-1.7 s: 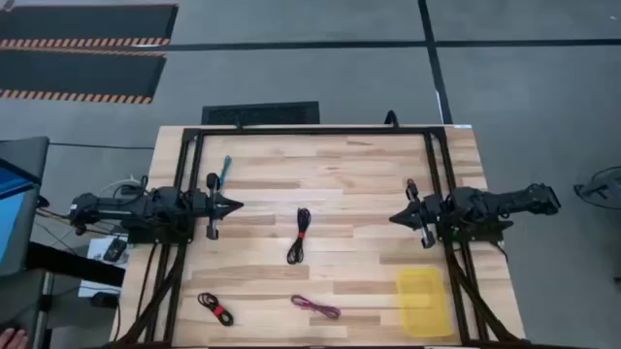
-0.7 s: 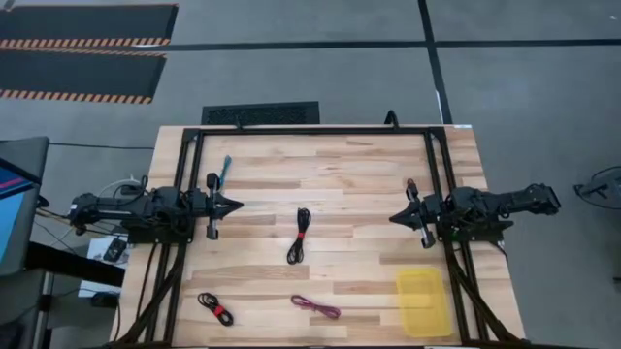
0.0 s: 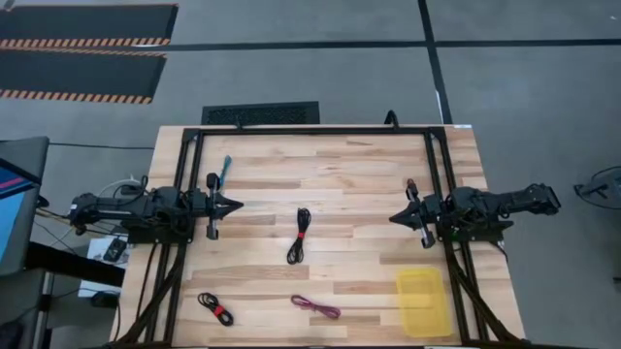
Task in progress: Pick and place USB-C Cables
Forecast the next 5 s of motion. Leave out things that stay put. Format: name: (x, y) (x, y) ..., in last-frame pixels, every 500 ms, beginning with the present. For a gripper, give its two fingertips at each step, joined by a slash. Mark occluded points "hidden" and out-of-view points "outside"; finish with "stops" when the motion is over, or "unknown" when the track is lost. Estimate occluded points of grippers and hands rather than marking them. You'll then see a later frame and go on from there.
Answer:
robot's left gripper: (243, 205)/(243, 205) (243, 205)/(243, 205) (243, 205)/(243, 205) (242, 195)/(242, 195) (241, 194)/(241, 194) (242, 200)/(242, 200) (245, 211)/(245, 211) (260, 210)/(260, 210) (269, 195)/(271, 198) (241, 164)/(251, 171) (224, 162)/(233, 166)
robot's right gripper: (390, 220)/(390, 218) (390, 220)/(390, 218) (390, 220)/(390, 218) (389, 216)/(389, 214) (400, 199)/(400, 197) (393, 185)/(393, 183) (379, 193)/(379, 191) (371, 197)/(371, 196) (357, 190)/(359, 184) (329, 196)/(333, 190) (322, 202)/(327, 194)

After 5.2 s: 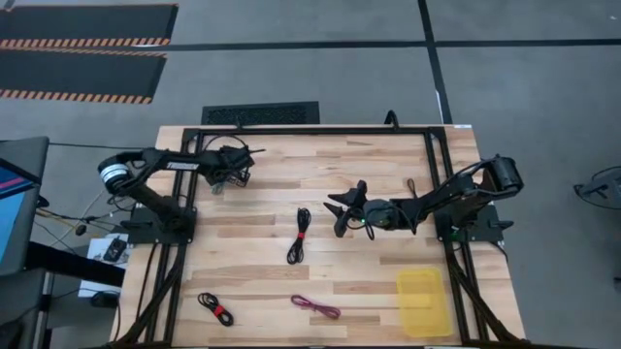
blue coiled cable: (222, 174) (222, 174) (240, 180) (299, 197) (324, 236) (355, 256) (385, 268) (412, 277) (413, 273) (418, 307) (418, 307)
robot's left gripper: (220, 167)/(229, 171) (228, 170)/(229, 170) (254, 168)/(254, 168) (306, 198)/(306, 199) (329, 235)/(329, 235) (360, 256)/(360, 256) (397, 274)/(396, 274) (416, 279)/(416, 280) (417, 277)/(417, 279) (419, 282)/(415, 295) (420, 268)/(418, 282)
robot's right gripper: (322, 203)/(327, 195) (323, 203)/(327, 195) (323, 204)/(327, 196) (323, 209)/(327, 200) (349, 245)/(349, 233) (372, 253)/(373, 241) (391, 258)/(392, 245) (396, 262)/(396, 249) (393, 259)/(394, 246) (390, 256)/(392, 243) (394, 249)/(396, 237)

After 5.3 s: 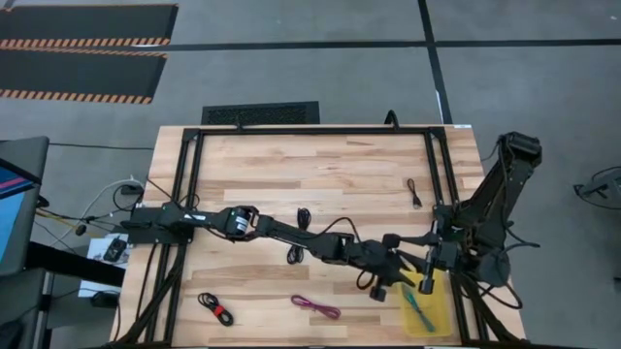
small thin black cable: (413, 193) (413, 193) (413, 193) hidden hidden hidden hidden hidden hidden (422, 281) hidden
robot's left gripper: (411, 272)/(409, 280) (401, 273)/(400, 277) (370, 253)/(370, 253) (333, 221)/(333, 221) (318, 205)/(318, 205) (308, 199)/(309, 202) (305, 193)/(310, 203) stops
robot's right gripper: (396, 251)/(399, 238) (399, 252)/(402, 240) (399, 245)/(403, 233) (374, 205)/(380, 198) (391, 191)/(399, 187) (407, 200)/(418, 194) (410, 198)/(419, 193) (408, 199)/(408, 199) (387, 222)/(388, 222) (414, 277)/(415, 276) (430, 312)/(431, 311)

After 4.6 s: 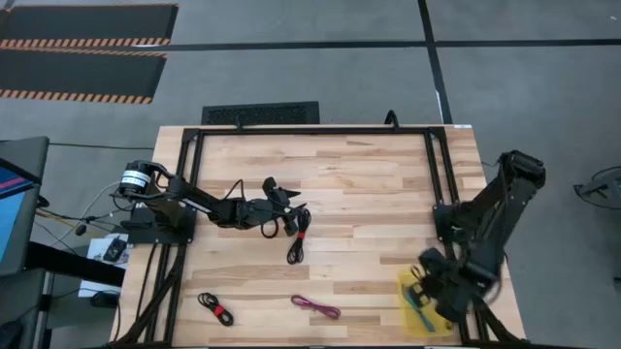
small thin black cable: (422, 281) hidden hidden hidden hidden (414, 314) stops
long black cable bundle with red tie: (300, 237) (300, 237) (300, 237) (300, 237) (300, 237) (300, 237) (300, 237) (300, 237) (300, 236) (305, 234) (321, 238)
robot's left gripper: (301, 193)/(306, 203) (302, 193)/(307, 202) (302, 193)/(307, 202) (302, 193)/(307, 202) (302, 193)/(307, 202) (302, 193)/(307, 202) (301, 192)/(307, 201) (300, 191)/(305, 200) (290, 180)/(296, 189) (284, 177)/(291, 186) (284, 177)/(291, 186)
robot's right gripper: (424, 287)/(425, 286) (431, 313)/(433, 312) (418, 312)/(424, 309) (419, 315)/(426, 310) (413, 312)/(419, 306) (393, 293)/(398, 287) (353, 251)/(357, 244) (318, 239)/(323, 229) (297, 224)/(305, 216) (299, 224)/(306, 217) (314, 230)/(314, 230)

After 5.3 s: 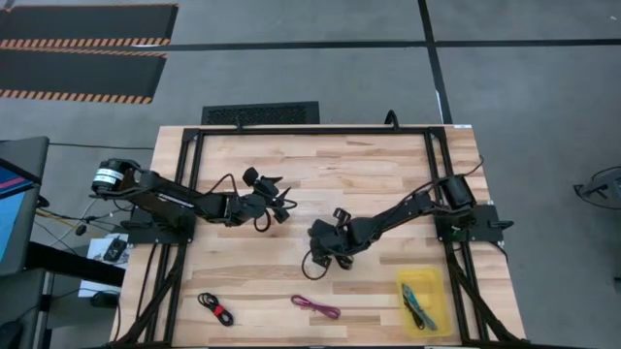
long black cable bundle with red tie: (332, 245) (353, 254) (377, 260) (396, 272) (413, 286) (427, 297) stops
robot's left gripper: (283, 178)/(290, 187) (283, 178)/(290, 187) (282, 177)/(289, 185) (282, 177)/(289, 185) (281, 177)/(289, 186) (281, 177)/(289, 185) (281, 178)/(289, 186) (290, 182)/(296, 191) (298, 230)/(296, 241) (298, 208)/(300, 220) (294, 200)/(297, 210)
robot's right gripper: (321, 238)/(321, 238) (343, 245)/(343, 245) (365, 249)/(365, 249) (405, 263)/(405, 263) (427, 287)/(427, 287) (419, 280)/(419, 280) (416, 286)/(421, 282) (346, 277)/(349, 267) (327, 312)/(326, 298) (324, 308)/(321, 295) (311, 318)/(307, 305)

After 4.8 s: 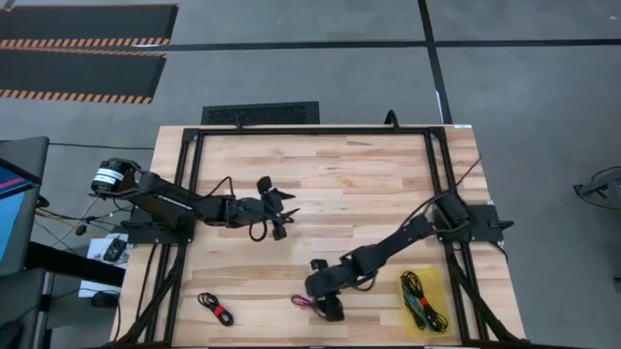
purple coiled cable: (315, 306) hidden hidden hidden hidden hidden hidden (418, 302) stops
robot's left gripper: (296, 197)/(299, 208) (290, 197)/(294, 208) (288, 197)/(292, 208) (287, 198)/(291, 208) (287, 198)/(291, 208) (285, 194)/(290, 203) (283, 191)/(289, 201) (283, 197)/(288, 207) (253, 240)/(254, 252) (221, 296)/(216, 308) (217, 300)/(212, 311)
robot's right gripper: (312, 311)/(309, 297) (315, 302)/(314, 296) (336, 265)/(336, 264) (404, 250)/(405, 249) (436, 280)/(438, 279) (417, 290)/(423, 286) (413, 295)/(424, 286) (359, 272)/(364, 259) (291, 274)/(290, 259) (273, 276)/(271, 262) (274, 276)/(273, 263)

